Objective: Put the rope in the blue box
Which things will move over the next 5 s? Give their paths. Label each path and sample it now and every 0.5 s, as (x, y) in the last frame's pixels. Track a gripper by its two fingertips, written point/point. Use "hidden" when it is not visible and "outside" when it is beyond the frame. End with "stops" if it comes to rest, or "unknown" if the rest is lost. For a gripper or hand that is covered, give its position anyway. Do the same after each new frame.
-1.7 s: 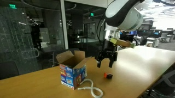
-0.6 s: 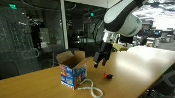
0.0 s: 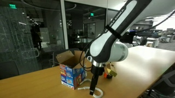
white rope: (92, 89) (92, 89) (92, 89) (92, 89) (91, 89) (91, 89) (91, 88) (91, 88) (93, 85) (98, 80) (99, 65)
gripper: (94, 86)/(91, 94) (97, 88)/outside (98, 84)/(98, 93) (103, 91)/outside (104, 92)/outside (102, 92)/outside (101, 93)/outside (100, 96)/outside (100, 97)/outside (107, 81)/(107, 82) (110, 58)/(109, 58)

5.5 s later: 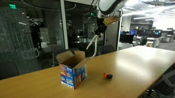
white rope: (94, 45) (90, 37) (85, 31) (82, 36) (79, 40) (75, 49) (74, 56) (75, 60) (76, 62) stops
gripper: (101, 38)/(100, 38) (94, 28)/(93, 29) (90, 22)/(89, 22) (86, 27)/(84, 27) (83, 29)/(81, 29) (78, 41)/(77, 41) (76, 51)/(75, 51) (77, 55)/(76, 54) (80, 55)/(74, 55) (82, 54)/(74, 54) (93, 38)/(85, 39)

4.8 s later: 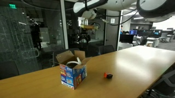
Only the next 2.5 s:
gripper: (87, 46)/(80, 47) (102, 29)/(94, 30) (118, 25)/(109, 27) (126, 39)/(116, 40) (131, 54)/(122, 53) (150, 59)/(140, 62)

